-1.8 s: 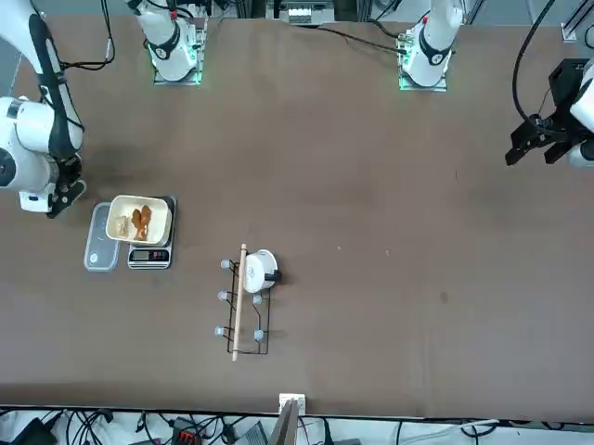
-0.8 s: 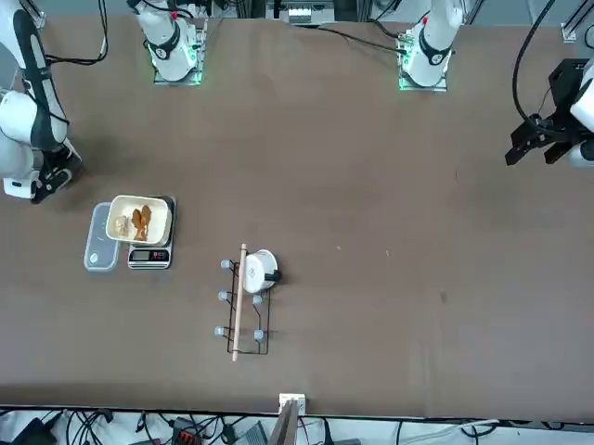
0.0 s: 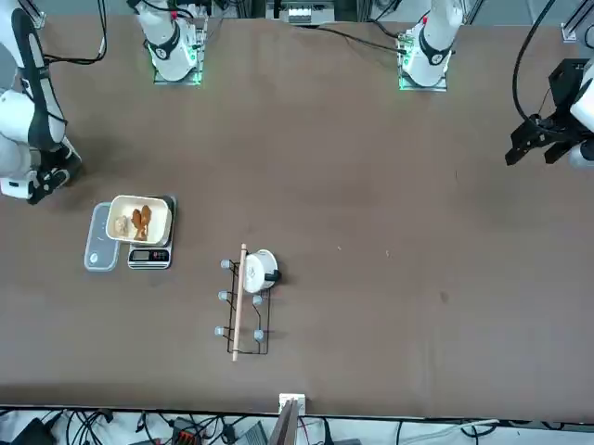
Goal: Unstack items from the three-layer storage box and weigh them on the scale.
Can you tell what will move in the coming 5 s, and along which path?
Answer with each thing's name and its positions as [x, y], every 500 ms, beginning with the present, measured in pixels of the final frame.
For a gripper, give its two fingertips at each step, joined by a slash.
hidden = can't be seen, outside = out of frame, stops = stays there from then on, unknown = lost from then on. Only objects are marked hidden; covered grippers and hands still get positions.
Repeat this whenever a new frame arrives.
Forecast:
translucent drawer with orange handle: [56, 159] [56, 159] [56, 159] [56, 159] [56, 159] [56, 159] [57, 160] [61, 167] [66, 174] [70, 179] [72, 183]
left gripper: [66, 153]/[55, 158] [71, 168]/[58, 172] [76, 176]/[63, 181] [72, 172]/[60, 176] [72, 171]/[62, 176] [71, 171]/[63, 175] [72, 172]/[65, 176] [77, 178]/[71, 182] [82, 185]/[76, 188] [86, 191]/[79, 195] [88, 195]/[80, 199]

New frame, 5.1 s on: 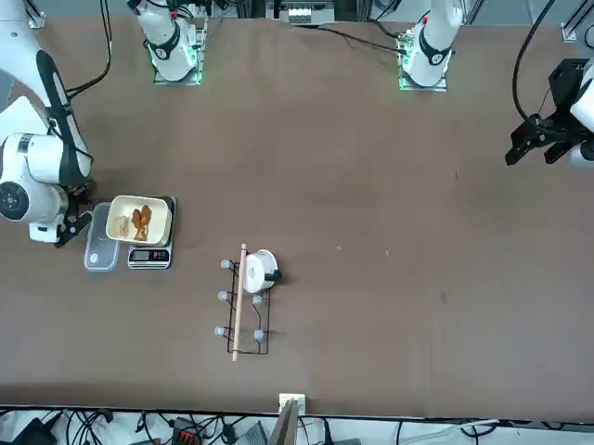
fried chicken piece: hidden [71, 184] [71, 184] [71, 184] [76, 191] [84, 199] [91, 208] [116, 219] [129, 225] stops
left gripper: [89, 196]/[81, 200] [75, 179]/[61, 187] [77, 176]/[62, 184] [80, 178]/[69, 184] [87, 184]/[76, 190] [94, 191]/[84, 197] [102, 198]/[91, 204] [122, 200]/[111, 205] [126, 199]/[115, 205] [114, 197]/[103, 203] [102, 196]/[92, 201]

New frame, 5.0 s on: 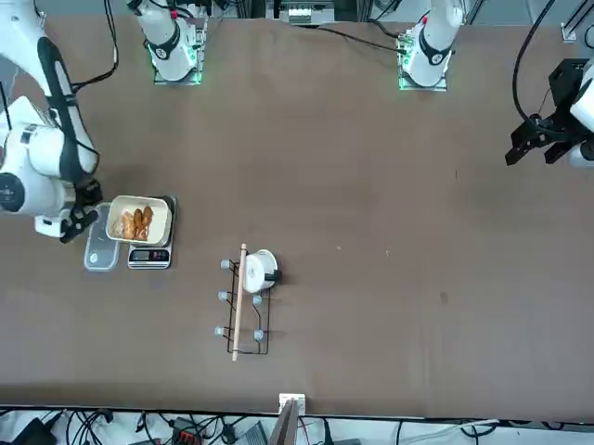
translucent drawer with orange handle: [72, 184] [72, 181] [67, 175] [58, 163] stops
left gripper: [102, 196]/[92, 201] [96, 189]/[87, 195] [92, 183]/[83, 189] [81, 172]/[72, 177] [78, 167]/[69, 172] [77, 166]/[68, 172] [76, 167]/[67, 172] [71, 189]/[59, 194] [71, 199]/[50, 203] [86, 182]/[60, 187] [101, 164]/[69, 170]

